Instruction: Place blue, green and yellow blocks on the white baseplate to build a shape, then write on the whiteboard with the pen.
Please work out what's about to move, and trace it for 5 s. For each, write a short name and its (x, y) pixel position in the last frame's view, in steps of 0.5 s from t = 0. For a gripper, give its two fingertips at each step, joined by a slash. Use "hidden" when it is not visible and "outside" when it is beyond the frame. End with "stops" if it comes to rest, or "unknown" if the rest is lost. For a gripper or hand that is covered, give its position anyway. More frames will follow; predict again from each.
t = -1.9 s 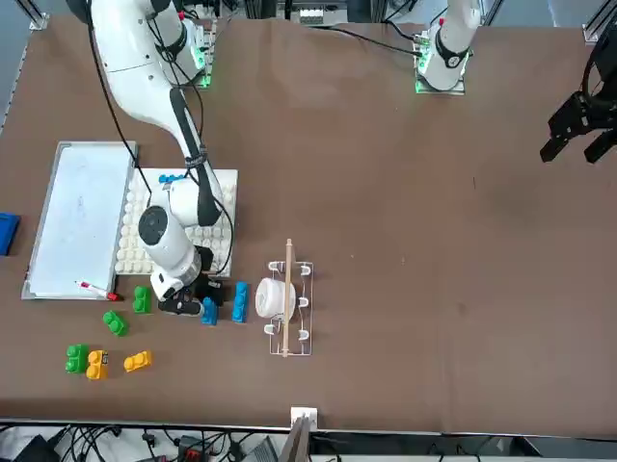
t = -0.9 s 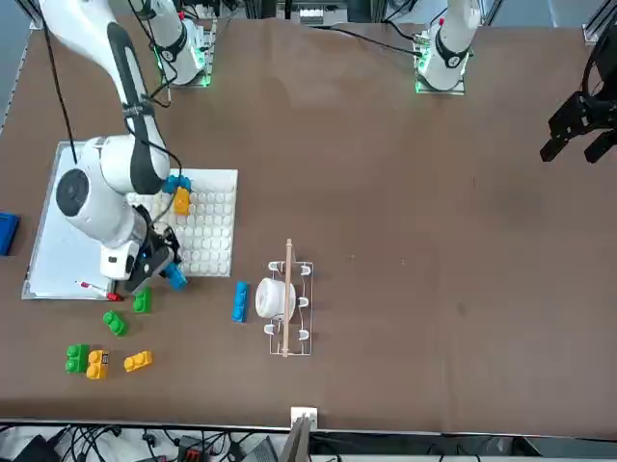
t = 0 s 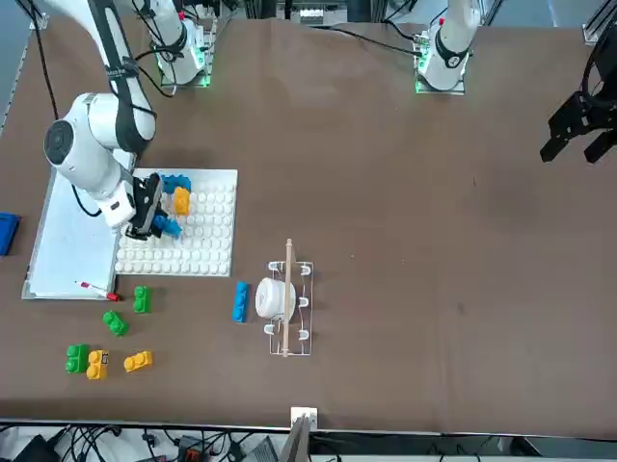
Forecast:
left gripper: (157, 234)/(167, 216) (159, 229)/(165, 210) (163, 226)/(168, 206) (164, 225)/(169, 205) (164, 225)/(169, 204) (166, 225)/(170, 205) (167, 226)/(171, 206) (168, 227)/(172, 206) (168, 227)/(173, 207) (163, 228)/(170, 203) (160, 230)/(167, 201)

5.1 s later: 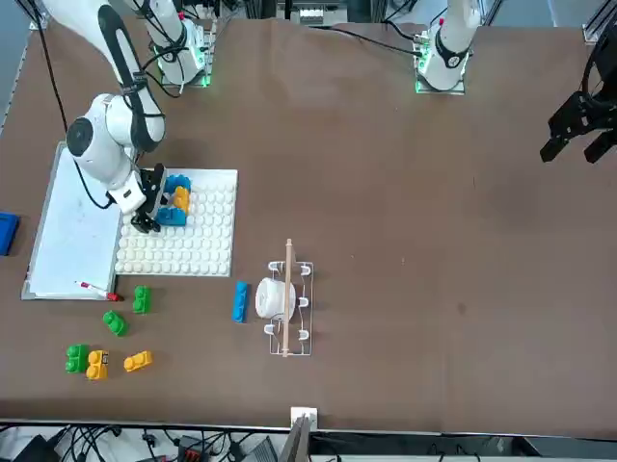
left gripper: (159, 230)/(167, 201) (155, 229)/(163, 199) (151, 227)/(160, 198) (146, 227)/(155, 197) (144, 233)/(154, 202) (134, 263)/(151, 234) (123, 296)/(148, 270) (128, 307)/(153, 291) (130, 310)/(158, 295) (131, 311)/(159, 297) (136, 309)/(153, 299)

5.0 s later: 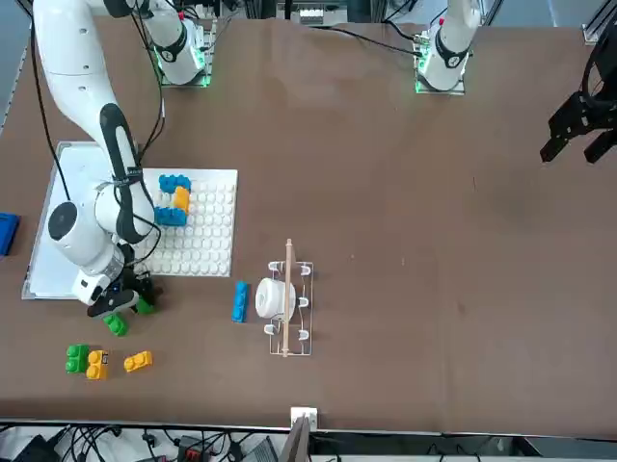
green block: (143, 301) (146, 296) (146, 267) (151, 241) (148, 237) (141, 245) (143, 246) (147, 242) (150, 239) stops
left gripper: (136, 309)/(153, 299) (139, 304)/(157, 294) (138, 274)/(157, 264) (144, 249)/(163, 239) (143, 244)/(161, 236) (135, 251)/(154, 245) (136, 252)/(155, 246) (141, 246)/(160, 243) (143, 243)/(162, 241) stops

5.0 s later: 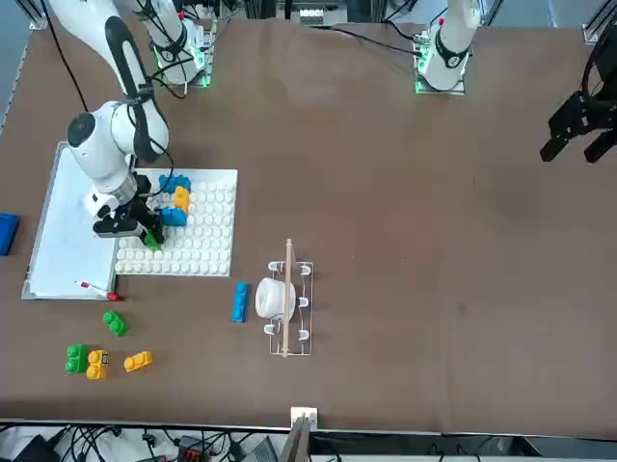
left gripper: (145, 243)/(163, 240) (148, 242)/(166, 240) (148, 242)/(166, 240) (149, 242)/(167, 240) (149, 242)/(170, 240) (148, 243)/(172, 241) (146, 245)/(173, 242) (154, 254)/(181, 251) (189, 272)/(214, 276) (216, 292)/(242, 293) (222, 296)/(247, 302)

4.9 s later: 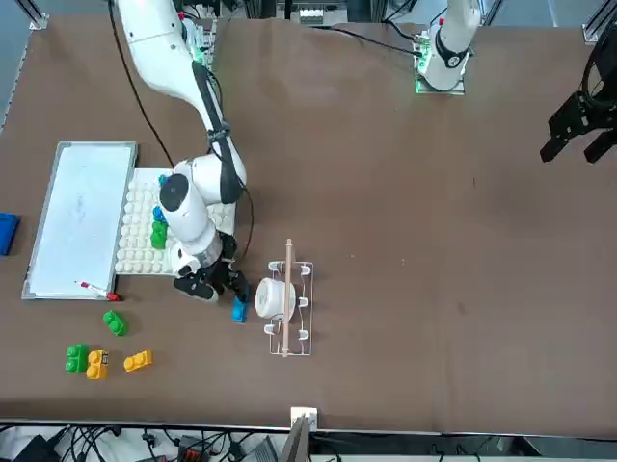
long blue block: (240, 301) (240, 301) (238, 303) (235, 305) (225, 299) (201, 285) (171, 267) (144, 254) (145, 260) (153, 259) (158, 250)
left gripper: (220, 295)/(245, 300) (227, 302)/(253, 306) (228, 304)/(249, 307) (228, 304)/(245, 307) (217, 300)/(234, 297) (193, 288)/(210, 279) (163, 276)/(178, 258) (138, 264)/(148, 243) (143, 272)/(149, 250) (152, 270)/(155, 248) (158, 260)/(159, 240)

